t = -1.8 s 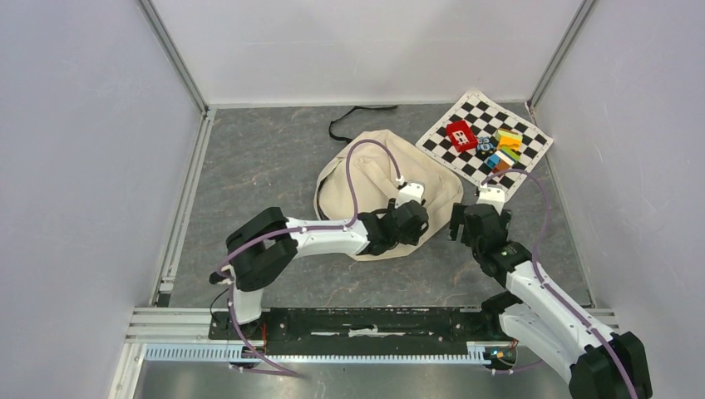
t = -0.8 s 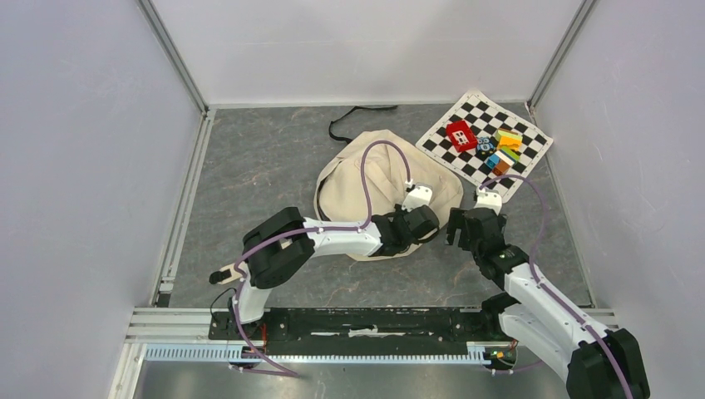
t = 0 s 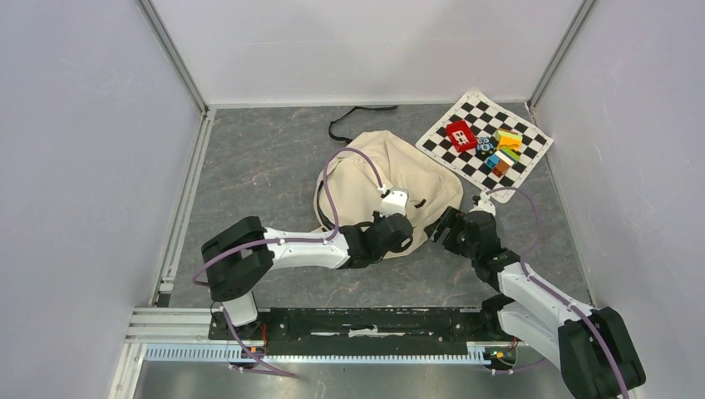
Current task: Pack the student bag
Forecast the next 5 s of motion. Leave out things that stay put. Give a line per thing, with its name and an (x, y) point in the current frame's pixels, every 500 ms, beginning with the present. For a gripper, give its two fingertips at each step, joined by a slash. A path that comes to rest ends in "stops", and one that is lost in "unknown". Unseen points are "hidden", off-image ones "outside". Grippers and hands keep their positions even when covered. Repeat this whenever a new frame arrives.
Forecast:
robot's left gripper: (398, 231)/(398, 231) (399, 231)/(399, 231) (379, 229)/(379, 229) (358, 228)/(369, 231) (384, 231)/(409, 232) (362, 236)/(387, 233) (357, 237)/(380, 233) (365, 231)/(378, 230) (372, 236)/(372, 236) (373, 234)/(373, 234) (378, 233)/(378, 233)
robot's right gripper: (426, 228)/(447, 238) (424, 226)/(433, 232) (433, 225)/(433, 225) (438, 222)/(438, 222) (433, 212)/(454, 219) (399, 221)/(414, 211) (389, 230)/(400, 220) (411, 217)/(428, 212) (419, 217)/(440, 214) (428, 223)/(452, 230) (417, 225)/(431, 234)

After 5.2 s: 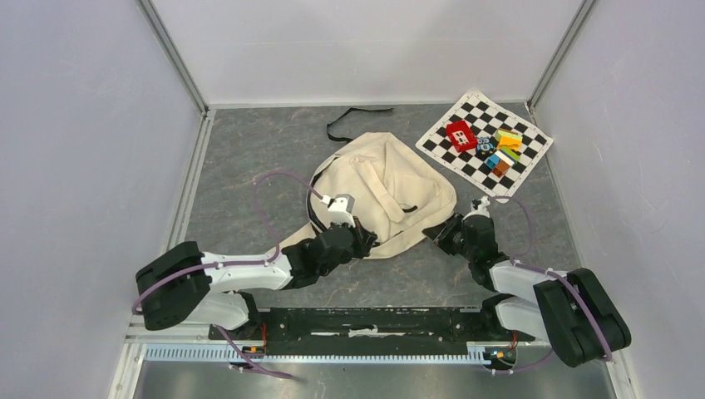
beige backpack: (382, 196) (386, 195) (390, 196) (393, 197) (393, 197) (393, 197) (393, 197) (394, 200) (394, 204) (395, 209) (395, 215)
robot's left gripper: (376, 234)/(376, 234) (360, 230)/(360, 230) (338, 224)/(338, 224) (331, 221)/(331, 221) (342, 219)/(342, 219) (342, 220)/(342, 220) (341, 220)/(341, 220) (334, 216)/(334, 216) (321, 198)/(321, 198) (321, 185)/(321, 185) (333, 182)/(333, 182)
robot's right gripper: (425, 230)/(427, 232) (433, 226)/(433, 226) (441, 224)/(441, 224) (442, 221)/(453, 225) (397, 220)/(417, 207) (353, 242)/(364, 223) (353, 238)/(357, 231) (362, 233)/(362, 233) (372, 245)/(372, 245) (377, 259)/(377, 259) (366, 269)/(379, 249)

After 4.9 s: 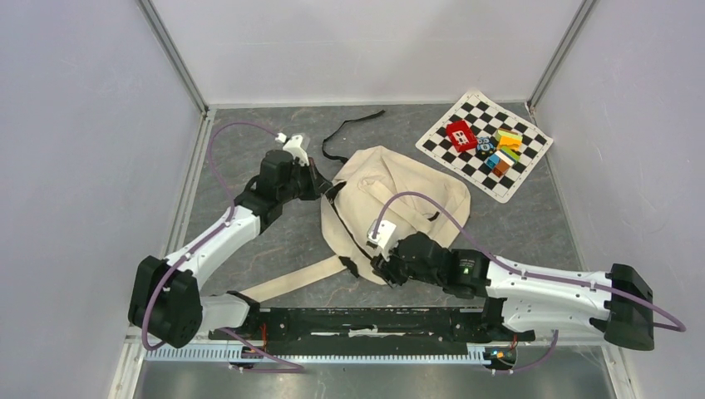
beige backpack: (395, 215) (395, 215) (396, 216) (397, 222) (394, 231) (388, 240) stops
robot's left gripper: (331, 184)/(331, 184) (337, 188)/(337, 188) (338, 189)/(338, 189) (338, 191)/(338, 191) (331, 201)/(331, 201) (321, 201)/(321, 201) (328, 201)/(328, 201) (318, 178)/(339, 175) (276, 164)/(302, 156) (227, 180)/(258, 168) (220, 194)/(252, 183)
robot's right gripper: (373, 270)/(381, 256) (334, 245)/(353, 224) (340, 223)/(340, 223) (351, 240)/(351, 240) (348, 257)/(348, 257) (340, 274)/(340, 274) (335, 276)/(335, 276) (317, 267)/(329, 242) (348, 218)/(370, 193) (454, 176)/(486, 173) (477, 173)/(514, 173)

